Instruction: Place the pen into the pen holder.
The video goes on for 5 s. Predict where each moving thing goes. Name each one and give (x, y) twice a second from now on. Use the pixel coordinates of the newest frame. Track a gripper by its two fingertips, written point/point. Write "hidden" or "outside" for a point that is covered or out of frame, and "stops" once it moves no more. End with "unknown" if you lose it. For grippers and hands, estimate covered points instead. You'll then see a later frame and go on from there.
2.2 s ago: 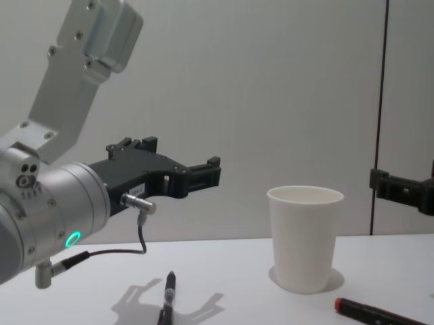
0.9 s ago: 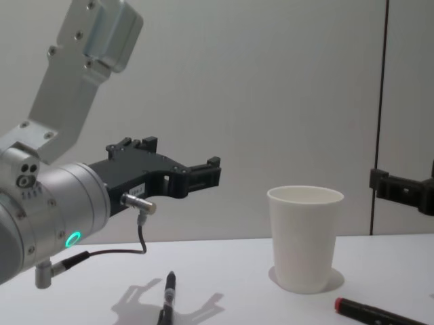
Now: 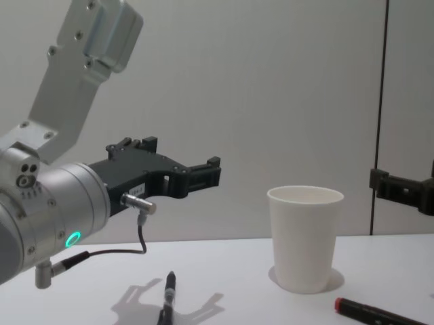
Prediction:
right gripper: (376, 177)/(433, 166) (376, 177)/(433, 166) (376, 177)/(433, 166) (376, 177)/(433, 166) (376, 177)/(433, 166) (376, 180)/(433, 168) (378, 198)/(433, 183) (391, 223)/(433, 203) (399, 250)/(433, 224) (405, 278)/(433, 246) (397, 308)/(433, 272)

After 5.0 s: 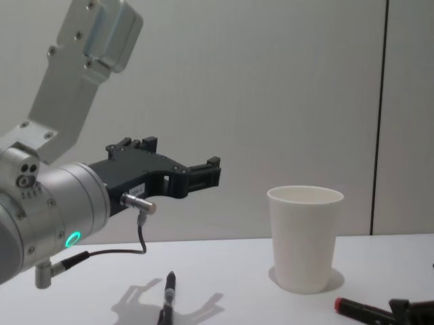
right gripper: (397, 308)/(433, 272) (402, 324)/(430, 287) (400, 324)/(420, 296) (397, 324)/(416, 304) (395, 324)/(412, 311) (393, 324)/(408, 316) (392, 324)/(406, 317) (392, 324)/(406, 316) (393, 324)/(407, 315) (392, 324)/(405, 315) (386, 324)/(400, 316)

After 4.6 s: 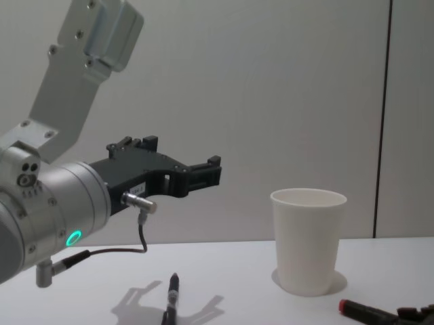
black marker with red ends: (399, 324) (397, 324) (393, 321) (382, 279) (372, 204) (360, 135) (341, 116) (323, 111) (304, 115) (292, 125) (285, 142)
right gripper: (391, 324)/(405, 315) (384, 324)/(399, 317) (378, 321)/(393, 313) (367, 276)/(381, 267) (351, 194)/(366, 186) (334, 119)/(351, 112) (318, 102)/(334, 95) (303, 98)/(318, 90) (286, 103)/(301, 95) (275, 113)/(290, 106) (265, 123)/(281, 115)

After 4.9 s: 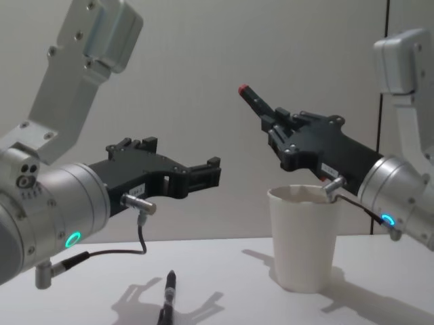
black marker with red ends: (283, 133) (293, 179) (300, 216) (298, 217) (296, 218) stops
left gripper: (151, 142)/(214, 162) (151, 142)/(214, 162) (151, 142)/(214, 162) (151, 142)/(214, 162) (151, 142)/(214, 162) (151, 142)/(214, 162) (151, 142)/(214, 162) (151, 142)/(214, 162) (151, 142)/(214, 162) (152, 142)/(215, 162) (153, 152)/(216, 171)
right gripper: (267, 122)/(281, 114) (258, 130)/(280, 118) (253, 134)/(283, 119) (266, 126)/(304, 109) (279, 118)/(324, 99) (295, 115)/(347, 96) (321, 134)/(376, 118) (347, 153)/(406, 140) (368, 169)/(427, 159) (376, 177)/(433, 166) (376, 177)/(433, 166)

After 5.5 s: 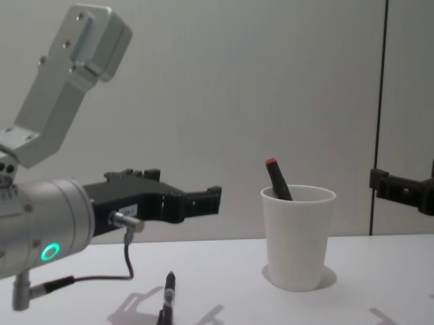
left gripper: (154, 175)/(216, 192) (140, 209)/(206, 223) (135, 238)/(204, 249) (135, 258)/(205, 267) (132, 272)/(203, 280) (127, 283)/(199, 291) (128, 292)/(201, 299) (132, 299)/(204, 305) (135, 303)/(205, 309) (139, 306)/(204, 312) (156, 308)/(187, 311)

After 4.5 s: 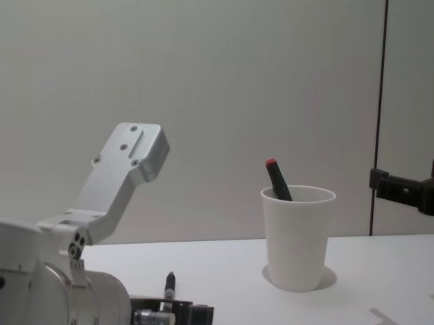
black and silver ballpoint pen: (167, 306) (167, 306) (170, 306) (174, 305) (140, 259) (125, 211) (152, 168) (208, 136) (272, 116) (310, 107) (322, 98)
left gripper: (139, 306)/(204, 312) (156, 308)/(187, 311) (165, 307)/(179, 309) (167, 305)/(177, 307) (136, 257)/(146, 260) (117, 210)/(127, 212) (142, 170)/(152, 172) (196, 139)/(205, 142) (258, 121)/(267, 124) (296, 112)/(304, 115) (307, 105)/(315, 108)

